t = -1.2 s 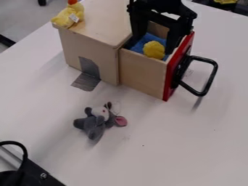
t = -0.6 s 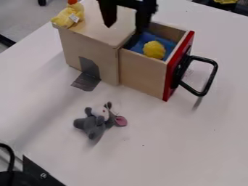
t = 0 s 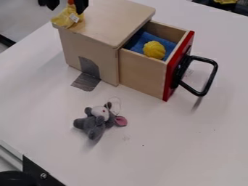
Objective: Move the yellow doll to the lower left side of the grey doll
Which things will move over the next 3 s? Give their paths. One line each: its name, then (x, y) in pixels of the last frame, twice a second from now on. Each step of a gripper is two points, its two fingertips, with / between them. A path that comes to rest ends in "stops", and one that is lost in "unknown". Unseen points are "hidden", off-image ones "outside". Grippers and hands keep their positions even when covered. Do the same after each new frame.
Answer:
yellow plush duck: (69, 15) (68, 15) (69, 20) (65, 47) (65, 76) (66, 101) (67, 116)
black robot gripper: (52, 10)/(79, 14) (46, 26)/(69, 30) (52, 35)/(64, 38) (49, 64)/(57, 67) (48, 93)/(56, 96) (48, 118)/(58, 121) (49, 132)/(59, 136)

